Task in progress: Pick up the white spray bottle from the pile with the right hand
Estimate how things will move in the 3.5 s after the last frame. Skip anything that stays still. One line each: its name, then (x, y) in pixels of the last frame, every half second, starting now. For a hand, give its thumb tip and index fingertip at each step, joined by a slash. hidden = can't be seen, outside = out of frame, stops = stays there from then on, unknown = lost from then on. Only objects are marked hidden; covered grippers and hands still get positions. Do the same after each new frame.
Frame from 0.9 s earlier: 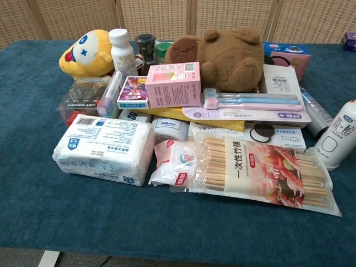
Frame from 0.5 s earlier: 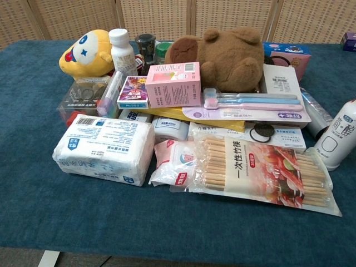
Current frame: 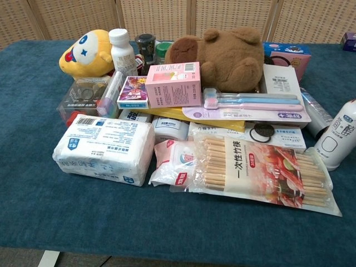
white spray bottle: (342, 134) (342, 134) (342, 134) (342, 134) (343, 137) (350, 111) (355, 91) hidden
gray gloved hand: outside outside (355, 120)/(343, 90) (348, 127)/(328, 98) (334, 132)/(323, 108) outside outside outside

